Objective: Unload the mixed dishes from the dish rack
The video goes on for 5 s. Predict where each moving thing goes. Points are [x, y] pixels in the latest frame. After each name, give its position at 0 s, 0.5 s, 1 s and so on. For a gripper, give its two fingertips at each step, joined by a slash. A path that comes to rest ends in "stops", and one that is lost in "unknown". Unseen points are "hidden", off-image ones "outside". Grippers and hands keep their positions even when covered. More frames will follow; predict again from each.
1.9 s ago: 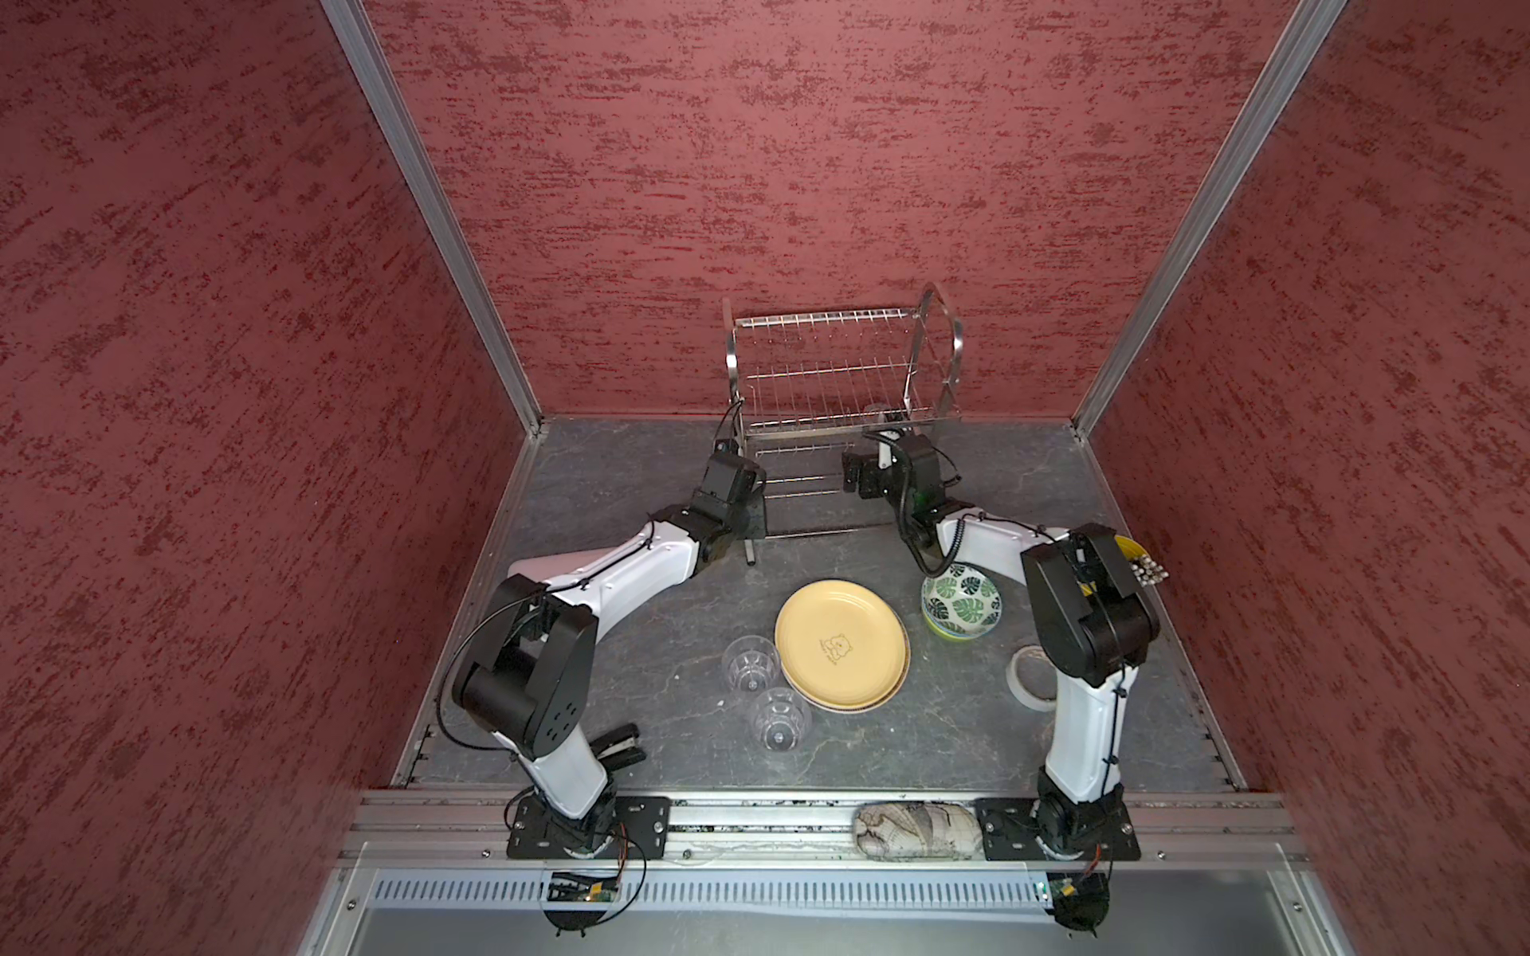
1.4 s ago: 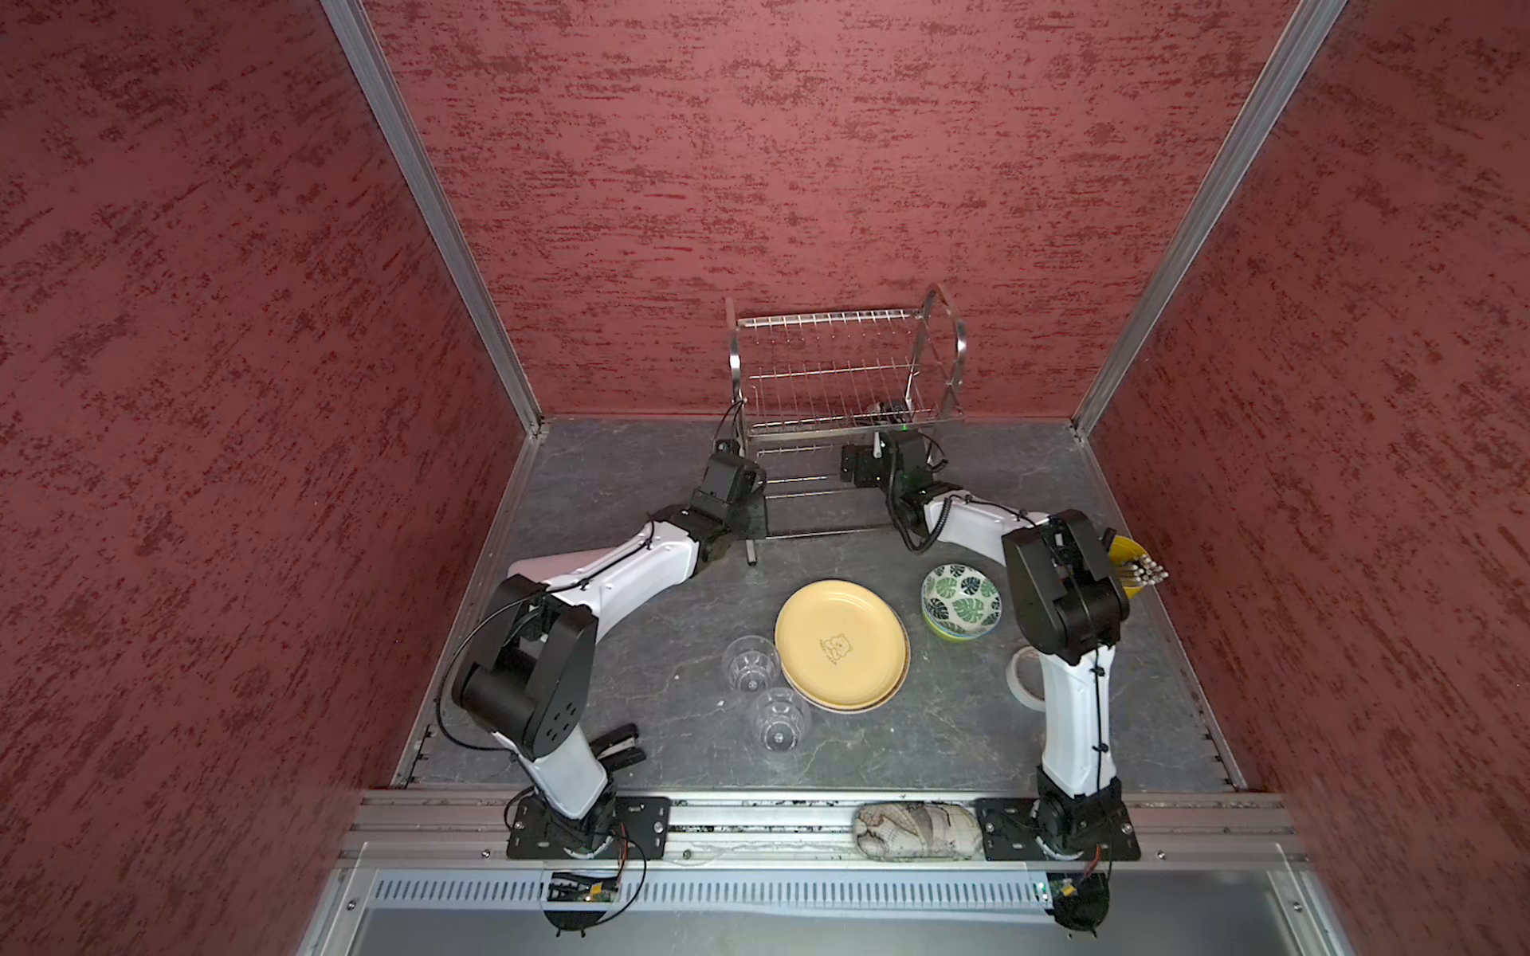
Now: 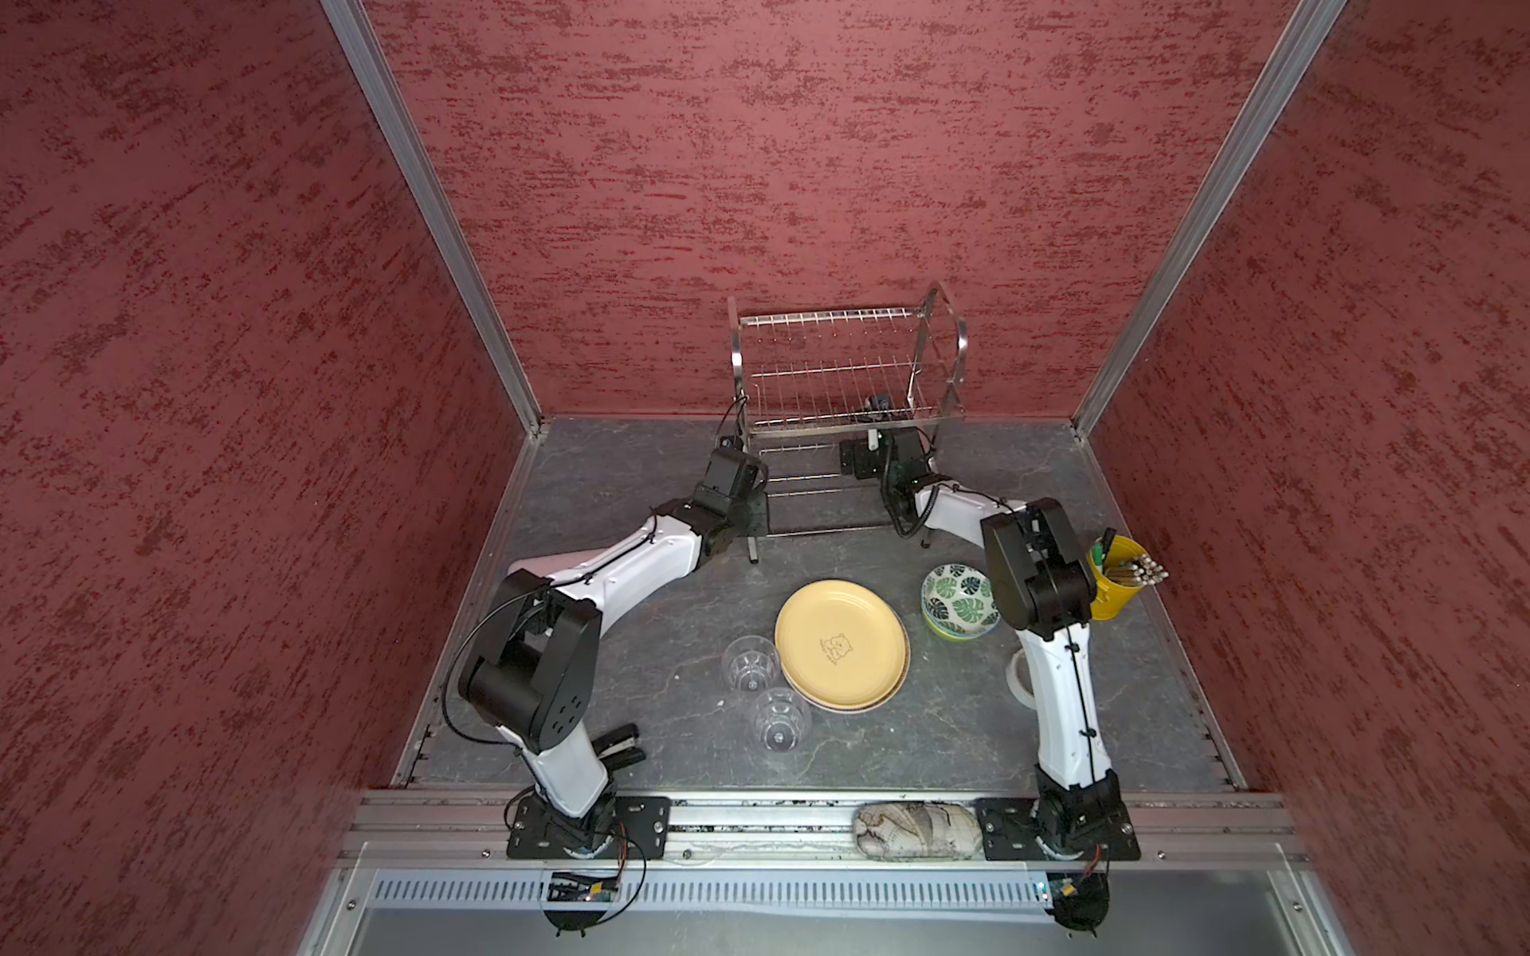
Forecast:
clear drinking glass: hidden hidden hidden [865, 456] [861, 470] [866, 486] stops
robot's left gripper: [747, 507]/[755, 507] [747, 507]/[755, 507] [747, 507]/[755, 507] [749, 506]/[757, 505] [748, 506]/[776, 504] [754, 520]/[791, 521] [765, 536]/[825, 539] [820, 537]/[867, 543] [851, 522]/[872, 525] [872, 518]/[879, 519] [876, 515]/[879, 515]
robot's right gripper: [848, 441]/[894, 434] [847, 434]/[884, 427] [845, 445]/[882, 439] [841, 463]/[874, 463] [837, 475]/[863, 480] [840, 492]/[863, 498] [853, 493]/[870, 498] [855, 494]/[864, 501] stops

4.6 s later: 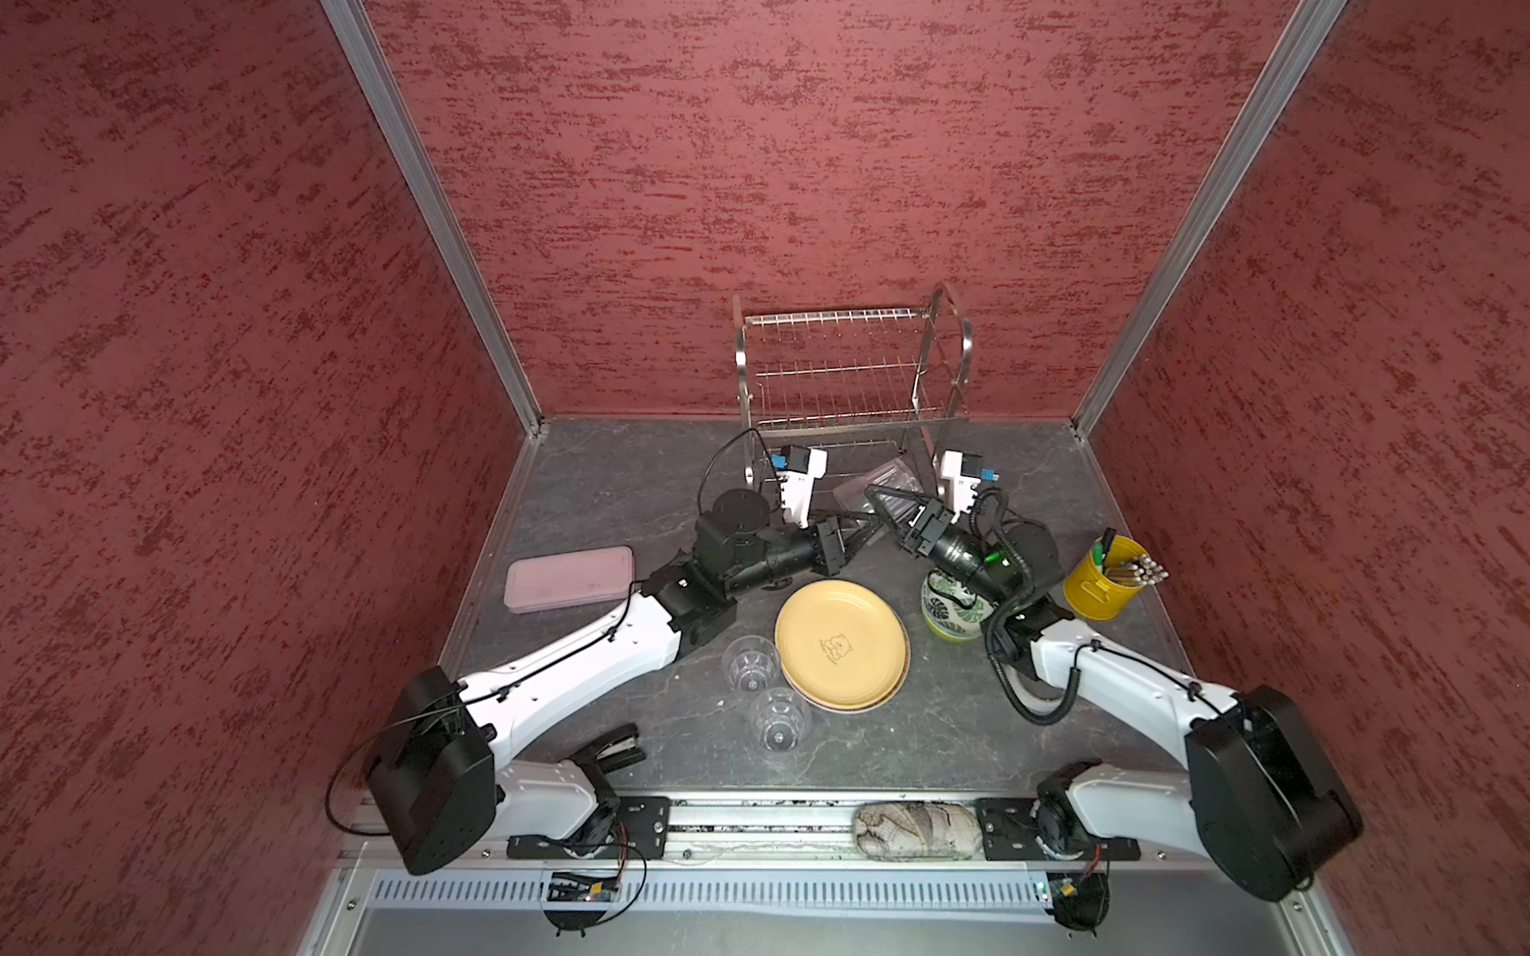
clear drinking glass: [877, 490] [873, 491] [868, 492] [818, 508] [752, 530] [712, 543] hidden [726, 584] [732, 590] [738, 596] [746, 597]
robot's left gripper: [875, 518]/[880, 519] [876, 514]/[878, 514] [873, 515]/[876, 515] [837, 539]/[839, 539] [766, 556]/[769, 556] [732, 569]/[736, 569] [739, 584]/[742, 584] [749, 588]/[752, 589] [751, 597]/[754, 597] [755, 604]/[758, 604] [757, 608]/[767, 609]
robot's right gripper: [865, 491]/[864, 499] [866, 493]/[864, 504] [869, 494]/[872, 504] [883, 490]/[893, 495] [882, 497]/[900, 503] [889, 499]/[913, 504] [905, 520]/[935, 525] [918, 537]/[955, 543] [922, 543]/[960, 550] stops

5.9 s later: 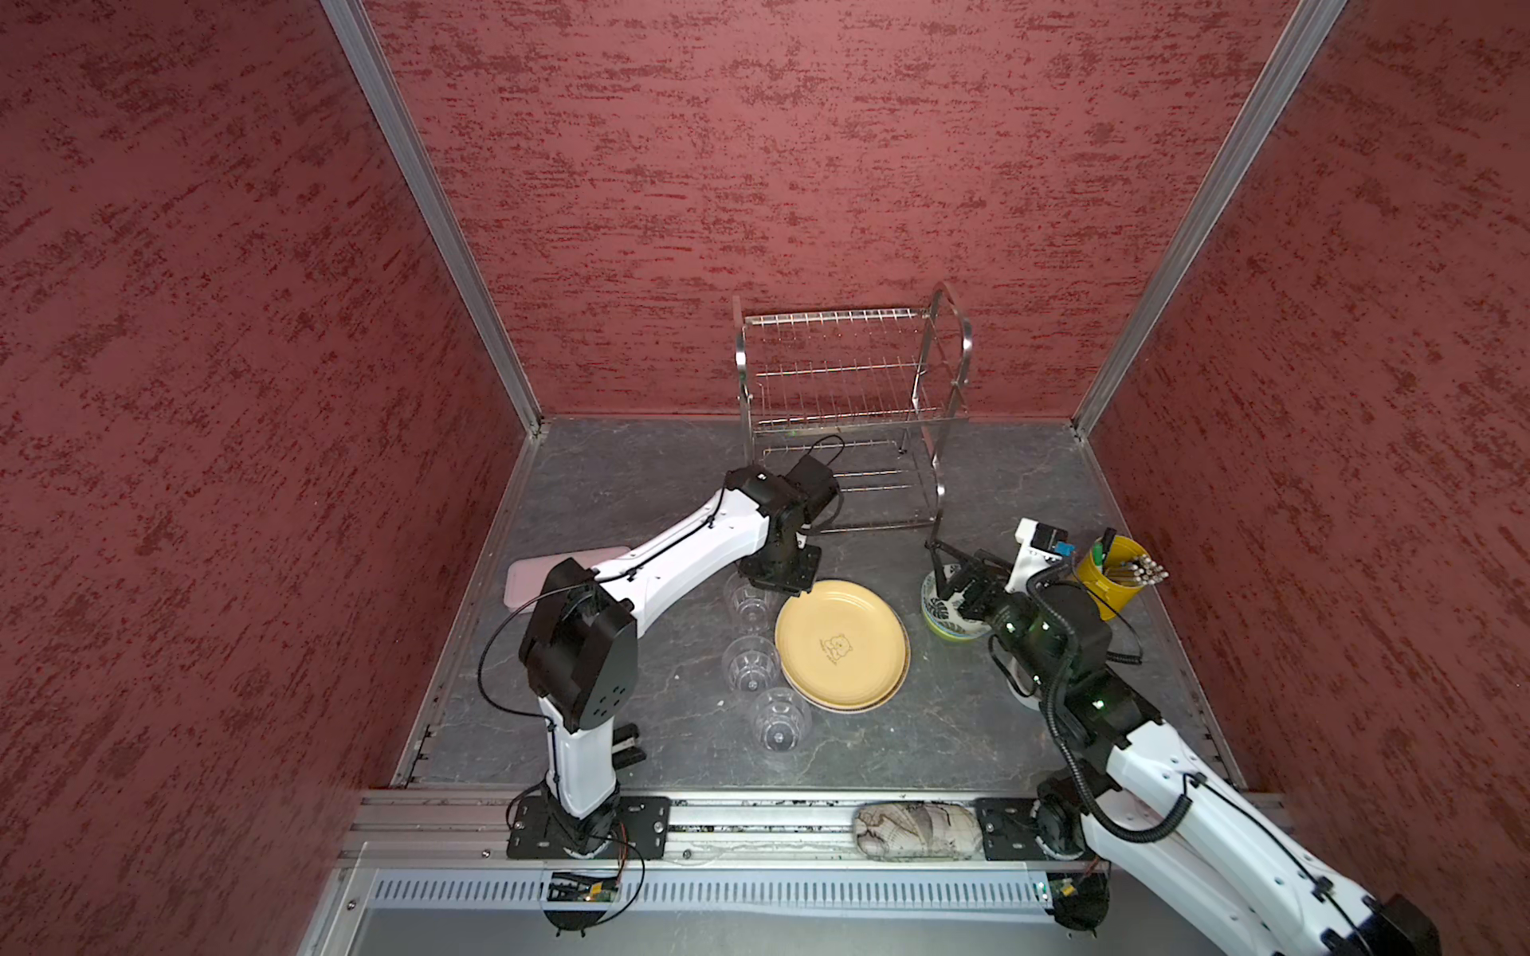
robot's left gripper: [780, 588]/[795, 592] [760, 563]/[781, 568] [664, 528]/[733, 529] [605, 542]/[673, 529] [577, 551]/[641, 532] [548, 563]/[610, 540] [552, 563]/[611, 540] [575, 545]/[633, 531] [588, 537]/[645, 528] stops
robot's right gripper: [930, 546]/[972, 554] [933, 550]/[978, 559] [964, 531]/[1023, 538] [972, 532]/[1035, 538] [971, 532]/[1038, 536] [990, 524]/[1055, 534] [1020, 529]/[1083, 545] [1018, 535]/[1077, 551] [1018, 528]/[1075, 543] [999, 527]/[1055, 535] [1002, 530]/[1058, 538]

